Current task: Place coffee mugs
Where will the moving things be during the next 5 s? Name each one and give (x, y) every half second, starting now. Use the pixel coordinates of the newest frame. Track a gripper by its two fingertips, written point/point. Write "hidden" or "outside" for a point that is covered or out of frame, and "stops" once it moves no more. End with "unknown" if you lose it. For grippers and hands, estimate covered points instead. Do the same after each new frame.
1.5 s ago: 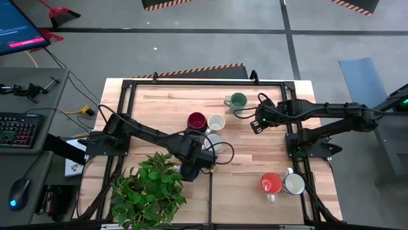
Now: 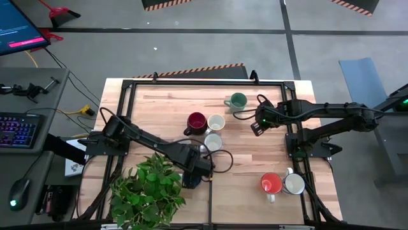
robot's left gripper: (195, 169)/(195, 169) (194, 170)/(194, 171) (192, 169)/(193, 171) (191, 166)/(191, 167) (191, 162)/(192, 168) (189, 152)/(190, 159) (181, 138)/(180, 145) (159, 128)/(160, 134) (155, 127)/(156, 133) (144, 125)/(146, 131) (143, 127)/(146, 133)
robot's right gripper: (259, 123)/(262, 121) (259, 123)/(262, 121) (259, 123)/(262, 121) (259, 124)/(262, 122) (259, 123)/(262, 120) (259, 123)/(262, 120) (253, 122)/(256, 119) (227, 117)/(229, 114) (220, 116)/(222, 113) stops

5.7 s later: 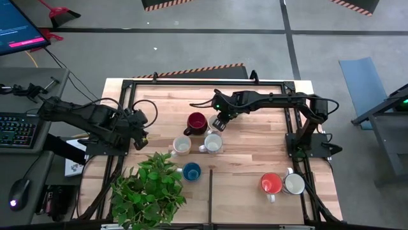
cream mug: (215, 123) (216, 124) (216, 124) (218, 122) (221, 119) (232, 147) (261, 186) (277, 202) (289, 211) (292, 214) (292, 215)
white mug: (212, 144) (212, 144) (213, 145) (214, 148) (216, 151) stops
robot's right gripper: (220, 118)/(222, 115) (220, 121)/(222, 118) (220, 123)/(222, 120) (222, 121)/(222, 121) (222, 107)/(222, 107) (234, 136)/(234, 136) (259, 176)/(259, 176) (279, 201)/(279, 201) (289, 204)/(289, 204) (295, 210)/(295, 210) (299, 207)/(299, 207)

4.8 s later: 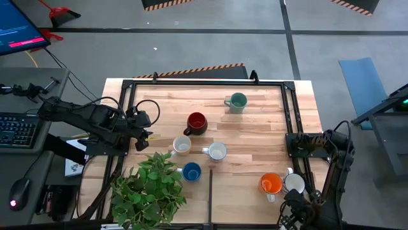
robot's right gripper: (298, 208)/(298, 208) (299, 206)/(299, 206) (297, 205)/(297, 205) (296, 208)/(296, 207) (296, 207)/(297, 207) (296, 207)/(297, 207) (296, 207)/(297, 207) (289, 205)/(293, 203) (290, 205)/(295, 203) (292, 205)/(298, 203) (295, 208)/(300, 206)

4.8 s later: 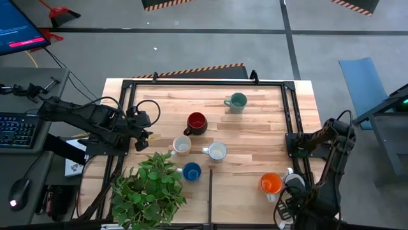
green mug: (237, 103) (237, 103) (237, 103) (237, 103) (237, 103) (237, 103) (238, 103) (243, 119) (249, 151) (256, 175) (264, 199)
robot's right gripper: (293, 205)/(299, 203) (272, 193)/(277, 191) (250, 142)/(255, 139) (234, 105)/(239, 102) (231, 105)/(235, 102) (232, 108)/(235, 105) (233, 108)/(233, 108) (241, 118)/(241, 118) (240, 165)/(240, 165) (240, 204)/(240, 204) (254, 218)/(254, 218)

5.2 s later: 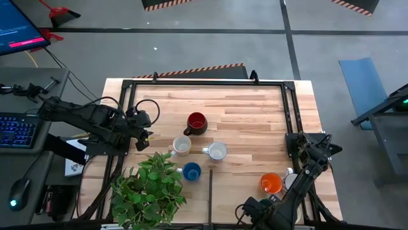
robot's right gripper: (259, 218)/(259, 218) (259, 219)/(259, 219) (260, 218)/(260, 218) (260, 220)/(260, 220) (259, 221)/(259, 221) (259, 220)/(259, 220) (259, 219)/(262, 216) (259, 222)/(263, 218) (252, 221)/(256, 217) (217, 174)/(220, 170) (215, 127)/(219, 123)

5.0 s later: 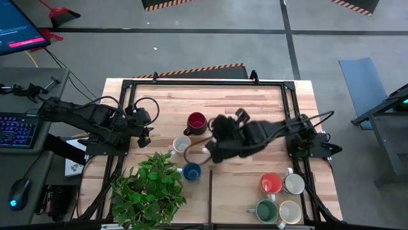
dark mug with red interior: (196, 124) (196, 124) (196, 124) (196, 124) (196, 124) (198, 125) (198, 125) (198, 125) (200, 115) (216, 135) (233, 161)
robot's left gripper: (151, 122)/(154, 128) (160, 116)/(163, 122) (151, 111)/(154, 117) (146, 111)/(149, 116) (146, 111)/(149, 116) (146, 111)/(149, 116) (146, 111)/(149, 116) (146, 111)/(149, 116) (146, 111)/(149, 117) (147, 114)/(150, 120) (147, 114)/(150, 120)
robot's right gripper: (215, 127)/(219, 123) (220, 114)/(223, 110) (197, 116)/(198, 112) (194, 129)/(195, 124) (195, 131)/(196, 127) (194, 136)/(195, 132) (193, 136)/(194, 132) (193, 132)/(193, 131) (194, 118)/(195, 118) (215, 131)/(215, 131) (227, 173)/(227, 173)

